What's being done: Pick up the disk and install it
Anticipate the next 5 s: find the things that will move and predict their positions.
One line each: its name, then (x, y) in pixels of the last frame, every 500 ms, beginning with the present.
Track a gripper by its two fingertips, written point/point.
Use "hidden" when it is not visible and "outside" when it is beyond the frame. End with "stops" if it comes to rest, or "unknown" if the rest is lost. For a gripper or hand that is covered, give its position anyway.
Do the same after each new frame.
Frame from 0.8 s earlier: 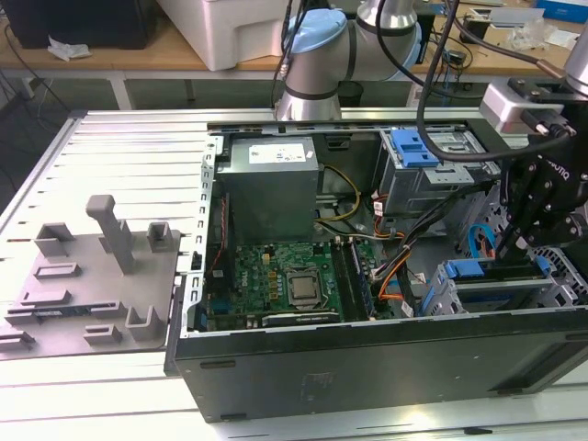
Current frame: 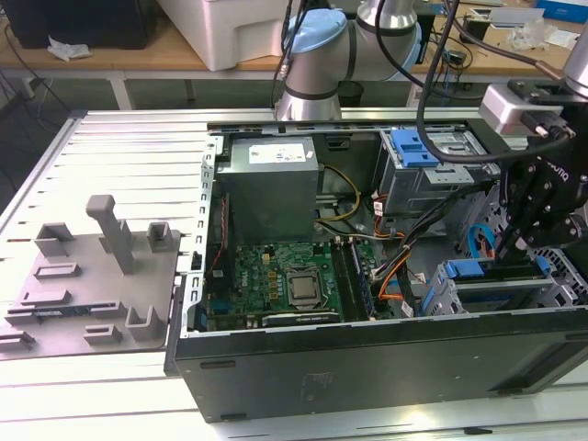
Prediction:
gripper: (508, 251)/(511, 255) (507, 252)/(510, 257) (506, 254)/(509, 258) (506, 255)/(508, 259) (506, 255)/(508, 259) (503, 246)/(515, 264) (501, 237)/(522, 267) (502, 232)/(523, 263) (500, 227)/(521, 257) (493, 226)/(513, 256) (486, 223)/(506, 252)

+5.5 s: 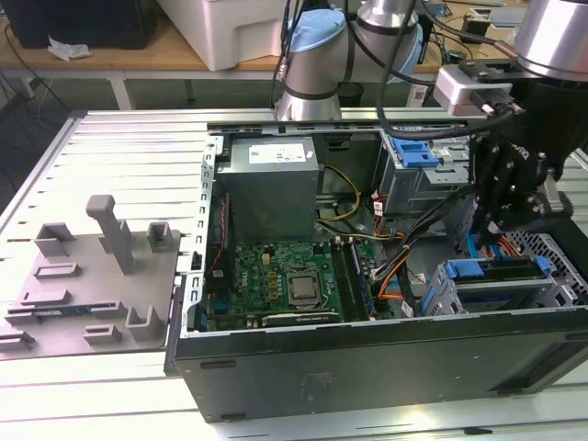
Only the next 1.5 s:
gripper: (478, 230)/(487, 243) (471, 236)/(471, 236) stops

